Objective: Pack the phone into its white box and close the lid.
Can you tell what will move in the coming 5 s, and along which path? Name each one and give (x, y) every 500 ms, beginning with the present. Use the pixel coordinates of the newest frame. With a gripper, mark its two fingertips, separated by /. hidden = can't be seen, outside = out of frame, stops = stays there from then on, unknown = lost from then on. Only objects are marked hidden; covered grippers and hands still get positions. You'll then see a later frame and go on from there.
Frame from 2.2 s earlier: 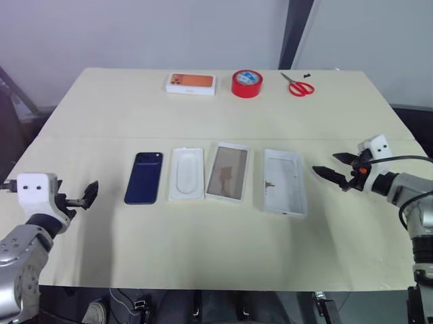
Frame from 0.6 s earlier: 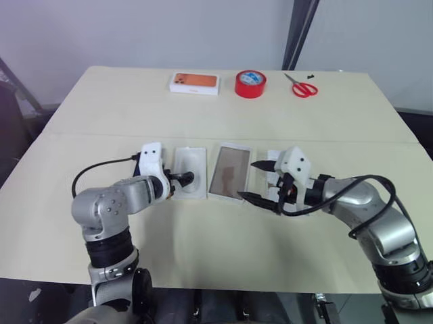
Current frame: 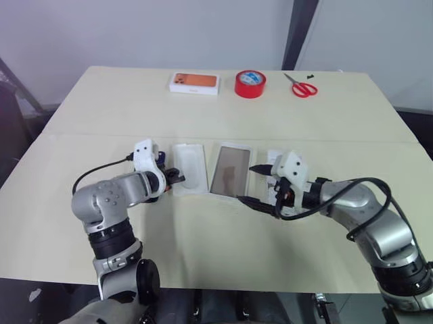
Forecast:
white insert tray: (190, 169) (184, 158) (178, 148) (177, 144) (198, 167) (210, 182) (207, 184) (204, 185) (203, 187) (202, 189) (202, 192)
white box base with brown interior: (227, 172) (221, 176) (214, 181) (208, 186) (208, 186) (208, 186) (206, 186) (204, 187) (203, 189) (202, 191) (202, 193)
left gripper: (185, 178)/(180, 177) (176, 164)/(173, 164) (168, 152)/(166, 155) (165, 146)/(163, 151) (188, 166)/(186, 170) (204, 174)/(198, 182) (182, 173)/(165, 172) (164, 179)/(142, 169) (162, 188)/(138, 175) (159, 197)/(133, 180) (147, 189)/(129, 183)
right gripper: (236, 197)/(248, 168) (225, 209)/(233, 183) (213, 217)/(217, 196) (204, 225)/(207, 196) (220, 205)/(226, 178) (227, 191)/(235, 165) (213, 175)/(217, 164) (204, 176)/(204, 173) (200, 192)/(201, 189) (196, 208)/(198, 205) (185, 196)/(187, 193)

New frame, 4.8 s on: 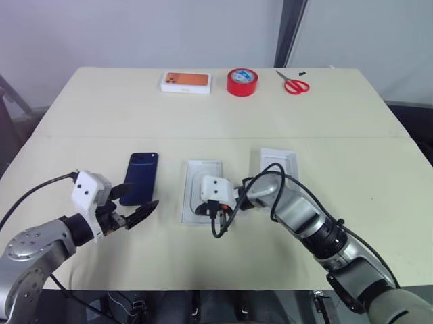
dark blue phone: (143, 178) (143, 178) (143, 178) (150, 176) (154, 176) (157, 176) (158, 173) (158, 173) (173, 161) (211, 191) (211, 192)
left gripper: (159, 200)/(134, 184) (129, 173)/(122, 182) (145, 176)/(127, 186) (151, 176)/(135, 186) (158, 177)/(141, 187) (167, 184)/(150, 191) (158, 187)/(152, 192) (152, 185)/(151, 190) (168, 177)/(166, 181) (204, 203)/(200, 208) (218, 198)/(196, 209)
right gripper: (194, 213)/(196, 210) (173, 171)/(174, 169) (158, 190)/(159, 186) (160, 190)/(161, 186) (163, 190)/(165, 187) (169, 192)/(170, 189) (169, 192)/(170, 189) (167, 190)/(168, 186) (202, 161)/(204, 159) (233, 169)/(234, 167) (232, 169)/(233, 167)

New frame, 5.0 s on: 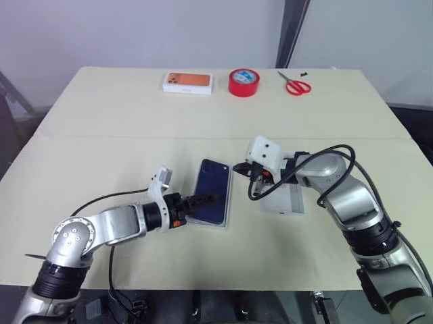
dark blue phone: (211, 192) (211, 194) (212, 194) (232, 195) (252, 195) (261, 198) (261, 198) (258, 197) stops
white insert tray: (210, 194) (210, 194) (210, 194) (231, 195) (252, 195) (261, 198) (261, 198) (258, 197) stops
white box base with brown interior: (210, 195) (210, 195) (210, 195) (231, 195) (252, 196) (261, 198) (261, 198) (258, 198) stops
white box lid with blue phone picture: (284, 182) (284, 182) (284, 182) (294, 184) (303, 185) (309, 184) (305, 182) (295, 170) (283, 151) (272, 132) (242, 148)
left gripper: (218, 198)/(196, 209) (210, 201)/(200, 207) (167, 186)/(166, 188) (198, 190)/(197, 192) (229, 195)/(228, 197) (241, 200)/(240, 202) (239, 200)/(237, 202) (223, 188)/(221, 190) (208, 177)/(207, 179) (194, 166)/(192, 168) (198, 165)/(197, 168)
right gripper: (232, 169)/(233, 167) (233, 170)/(233, 167) (236, 184)/(237, 182) (253, 192)/(254, 189) (270, 199)/(271, 196) (278, 203)/(279, 200) (285, 203)/(288, 192) (282, 192)/(289, 175) (273, 170)/(280, 162) (265, 148)/(271, 149) (240, 149)/(247, 155)

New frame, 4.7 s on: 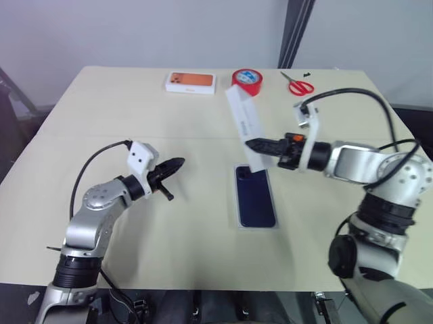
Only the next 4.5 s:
white box lid with blue phone picture: (249, 128) (238, 161) (236, 185) (238, 189) (246, 189) (257, 191) (265, 195) (264, 196) (262, 197) (260, 198)
left gripper: (185, 159)/(183, 162) (207, 169)/(206, 172) (235, 176)/(233, 178) (211, 169)/(210, 171) (218, 177)/(217, 179) (234, 188)/(233, 190) (241, 195)/(240, 197) (241, 198)/(239, 200) (245, 183)/(244, 185) (250, 167)/(248, 170)
right gripper: (245, 142)/(251, 146) (237, 154)/(244, 161) (253, 158)/(258, 163) (268, 174)/(270, 173) (273, 183)/(274, 180) (278, 188)/(278, 185) (284, 193)/(284, 190) (285, 200)/(286, 197) (282, 199)/(283, 196) (280, 198)/(281, 196)

